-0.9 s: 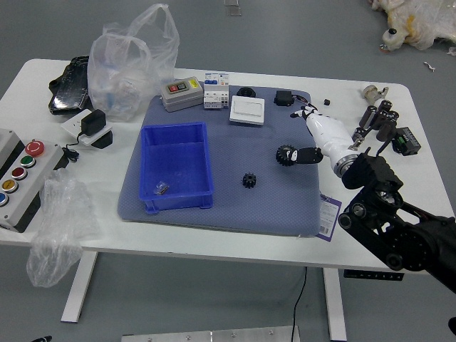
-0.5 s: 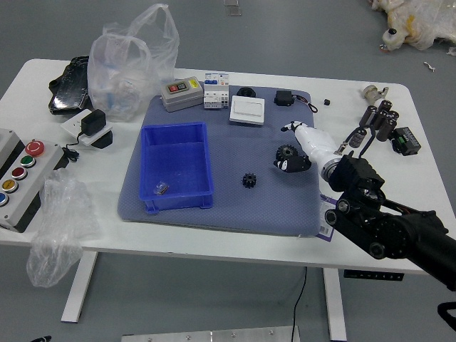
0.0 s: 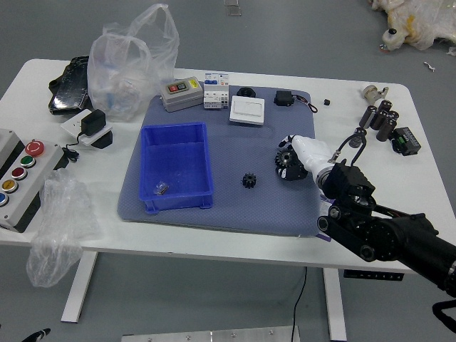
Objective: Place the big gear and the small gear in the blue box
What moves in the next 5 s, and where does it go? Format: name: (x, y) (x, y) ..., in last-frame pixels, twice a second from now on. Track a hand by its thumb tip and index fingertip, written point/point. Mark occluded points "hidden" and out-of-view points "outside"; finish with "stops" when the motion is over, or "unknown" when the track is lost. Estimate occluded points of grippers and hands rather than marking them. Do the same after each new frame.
big black gear: (286, 158) (276, 145) (210, 153) (187, 170) (176, 191) stops
small black gear: (249, 180) (249, 180) (249, 180) (249, 180) (249, 180) (249, 180) (249, 180) (251, 181) (251, 163) (223, 154) (198, 168)
small clear plastic part: (161, 188) (161, 188) (161, 188) (159, 188) (152, 190) stops
right robot hand: (278, 170)/(279, 145) (272, 156)/(271, 133) (210, 167)/(201, 141) (192, 176)/(178, 144) (197, 165)/(188, 125) (218, 184)/(219, 139) (237, 191)/(238, 153) (246, 186)/(240, 167) (248, 166)/(241, 149) (220, 158)/(212, 140) (194, 160)/(184, 137)

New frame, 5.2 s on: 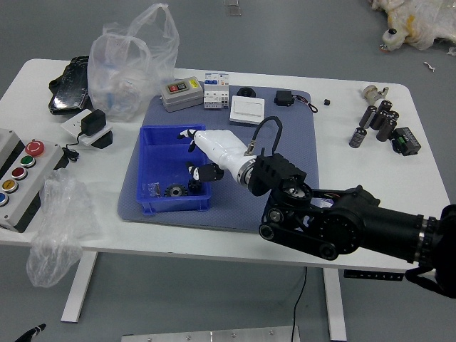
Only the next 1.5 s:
right robot hand: (189, 165)/(178, 137) (192, 149)/(187, 107) (263, 103)/(274, 72) (330, 86)/(320, 78)

